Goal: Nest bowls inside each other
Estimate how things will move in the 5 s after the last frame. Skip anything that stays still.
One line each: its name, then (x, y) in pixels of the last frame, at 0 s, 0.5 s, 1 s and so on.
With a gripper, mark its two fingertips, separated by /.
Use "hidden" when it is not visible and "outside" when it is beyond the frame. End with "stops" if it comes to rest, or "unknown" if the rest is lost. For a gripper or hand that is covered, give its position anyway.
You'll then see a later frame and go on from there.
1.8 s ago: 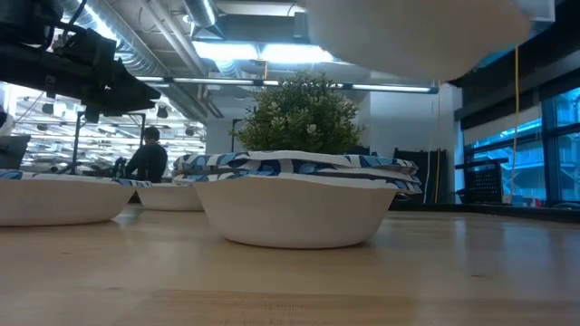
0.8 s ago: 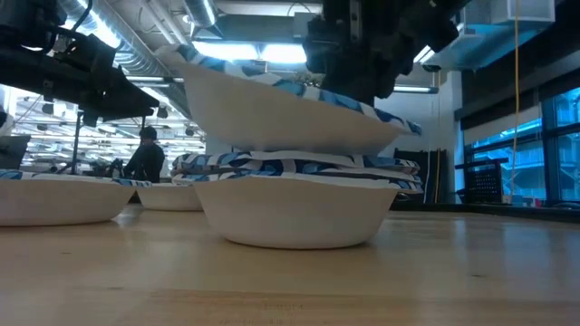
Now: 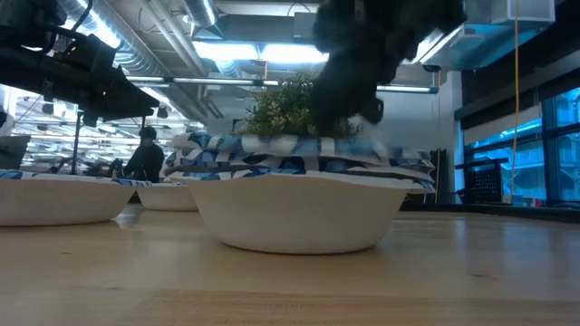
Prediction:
robot's left gripper: (153, 112)/(157, 105) (153, 111)/(158, 104) (152, 112)/(158, 105) (152, 111)/(158, 104) (151, 122)/(155, 113) (162, 120)/(165, 116) (177, 140)/(178, 140) (176, 159)/(175, 160) (168, 177)/(167, 182) (164, 185)/(164, 191) (164, 188)/(164, 191)
robot's right gripper: (304, 98)/(310, 115) (366, 20)/(371, 35) (424, 33)/(429, 41) (468, 22)/(470, 32) (471, 27)/(472, 39) (468, 20)/(469, 33) stops

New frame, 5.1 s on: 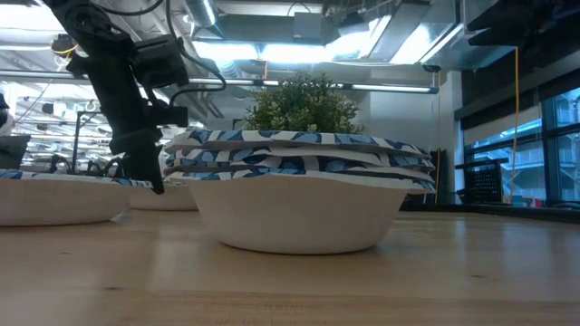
blue-patterned paper bowl: (168, 195) (168, 195) (169, 182) (179, 135) (206, 104) (244, 90) (282, 75) (298, 97) (298, 143) (298, 162) (298, 162)
robot's left gripper: (164, 188)/(164, 190) (164, 188)/(164, 189) (174, 166)/(174, 166) (174, 108)/(174, 108) (140, 17)/(140, 17) (189, 22)/(189, 22) (238, 37)/(238, 37) (243, 53)/(242, 52) (239, 53)/(231, 47) (221, 82)/(195, 74) (175, 43)/(157, 34)

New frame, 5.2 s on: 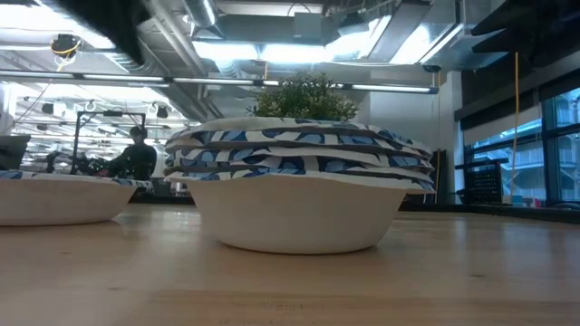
blue-patterned paper bowl: (51, 197) (51, 197) (51, 197) (51, 197) (51, 197) (51, 197) (50, 197) (49, 195) (47, 183) (84, 109) (158, 39)
robot's left gripper: (139, 65)/(124, 55) (54, 109)/(28, 93) (33, 110)/(2, 92) (25, 124)/outside (37, 123)/(3, 101) (8, 186)/outside (1, 199)/outside outside outside (44, 94)/(44, 94) outside

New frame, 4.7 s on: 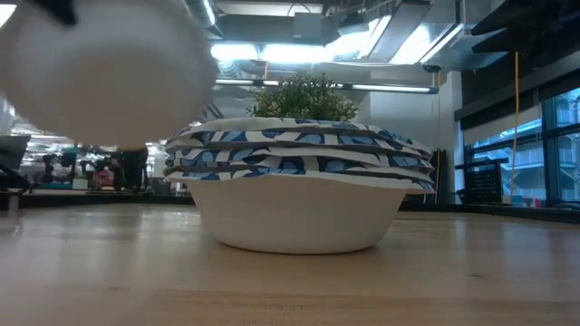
blue-patterned paper bowl: (105, 67) (193, 20) (281, 60) (295, 98) (295, 126) (295, 149) stops
robot's left gripper: (75, 27)/(75, 27) outside (262, 29)/(262, 29) (263, 85)/(263, 83) (265, 92)/(259, 76) outside outside (204, 31)/(203, 23) (198, 73)/(197, 67) (199, 73)/(199, 67) (197, 85)/(197, 79)
robot's right gripper: (473, 26)/(474, 41) (473, 26)/(474, 41) (480, 36)/(480, 51) (486, 44)/(485, 58) (487, 43)/(486, 58) (483, 31)/(481, 45) outside/(492, 7) outside outside/(482, 9) (475, 28)/(468, 43) (458, 48)/(454, 62)

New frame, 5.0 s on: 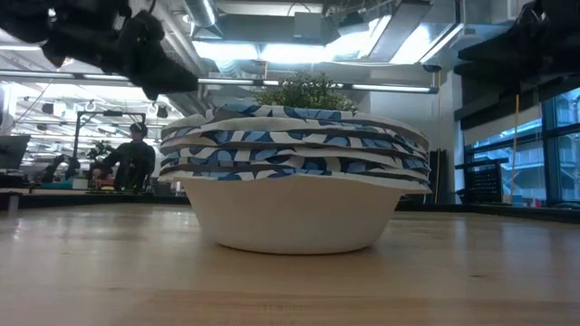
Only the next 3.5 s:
robot's left gripper: (197, 85)/(197, 79) (195, 101)/(196, 97) stops

